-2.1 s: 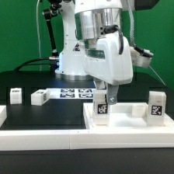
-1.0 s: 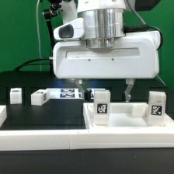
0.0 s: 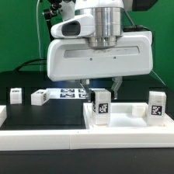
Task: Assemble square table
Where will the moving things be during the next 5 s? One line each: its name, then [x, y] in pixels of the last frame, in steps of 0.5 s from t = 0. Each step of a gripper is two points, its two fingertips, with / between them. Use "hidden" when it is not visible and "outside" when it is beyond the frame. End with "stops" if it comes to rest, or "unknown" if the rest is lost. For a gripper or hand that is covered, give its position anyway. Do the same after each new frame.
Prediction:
gripper: [93, 101]/[109, 99] [94, 100]/[108, 100] [93, 100]/[107, 101] [97, 99]/[107, 101] [100, 98]/[105, 101] [101, 98]/[104, 102] [95, 96]/[113, 102] [89, 96]/[117, 100] [85, 97]/[118, 98] [83, 98]/[114, 97] [91, 98]/[106, 97]

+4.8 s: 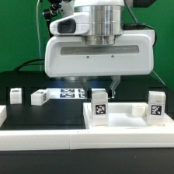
gripper: [92, 98]/[106, 97] [92, 97]/[106, 98] [95, 97]/[106, 99] [101, 97]/[106, 100] [103, 97]/[104, 100] [101, 95]/[107, 102] [95, 97]/[113, 102] [88, 97]/[117, 101] [85, 99]/[118, 99] [84, 100]/[114, 98] [91, 99]/[106, 99]

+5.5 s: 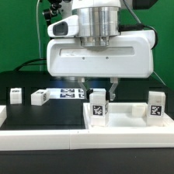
gripper: [92, 99]/[107, 99] [96, 98]/[107, 100] [101, 98]/[106, 101] [103, 97]/[104, 101] [103, 97]/[103, 103] [99, 97]/[111, 104] [100, 93]/[118, 98] [108, 88]/[125, 92] [110, 88]/[125, 94] [112, 89]/[126, 95] [115, 92]/[126, 100]

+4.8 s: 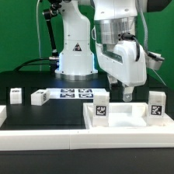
white table leg with tags: [156, 109] [156, 109] [156, 109] [156, 109] [156, 109] [156, 109] [156, 109] [155, 108] [154, 108] [149, 105] [145, 101]
white square tabletop: [126, 120] [126, 120] [126, 120] [126, 120] [126, 120] [126, 120] [125, 120] [123, 120] [122, 120] [117, 118] [112, 116]
gripper: [115, 91]/[126, 99] [115, 92]/[126, 100] [118, 92]/[127, 101] [116, 94]/[126, 102] [110, 99]/[119, 105] [107, 104]/[116, 111] [106, 108]/[113, 115] [105, 111]/[106, 112] [105, 111]/[106, 112] [92, 110]/[94, 111] [85, 110]/[87, 110]

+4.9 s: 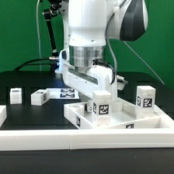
white table leg with tags: [101, 108] [108, 107] [115, 106] [124, 100] [132, 95] [127, 91] [123, 88] [115, 87] hidden hidden hidden
white table leg with tags: [145, 102] [142, 99] [138, 95] [126, 90] [113, 85] [101, 83] hidden hidden [64, 89] [70, 90] [92, 92]
white square tabletop: [113, 117] [108, 115] [104, 113] [103, 110] [102, 108] [96, 107] [93, 107] [88, 107] [94, 112] [101, 113] [123, 116]
gripper: [87, 110]/[88, 111] [78, 109]/[80, 110] [73, 109]/[75, 110] [71, 110]/[74, 110] [72, 110]/[75, 110] [70, 111]/[72, 110] [86, 113]/[88, 113] [87, 114]/[88, 114] [105, 120]/[104, 119] [112, 122]/[111, 121] [137, 127]/[136, 126]

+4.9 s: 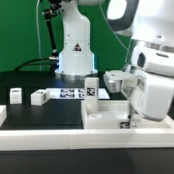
gripper: [135, 127]/[134, 126] [134, 127]/[131, 122] [118, 105]/[111, 95] [76, 86]/[74, 77] [67, 83]/[72, 75] [43, 89]/[57, 81] [38, 89]/[58, 84] [33, 87]/[58, 85] [36, 87]/[62, 88] [23, 88]/[47, 87] [21, 89]/[44, 89]

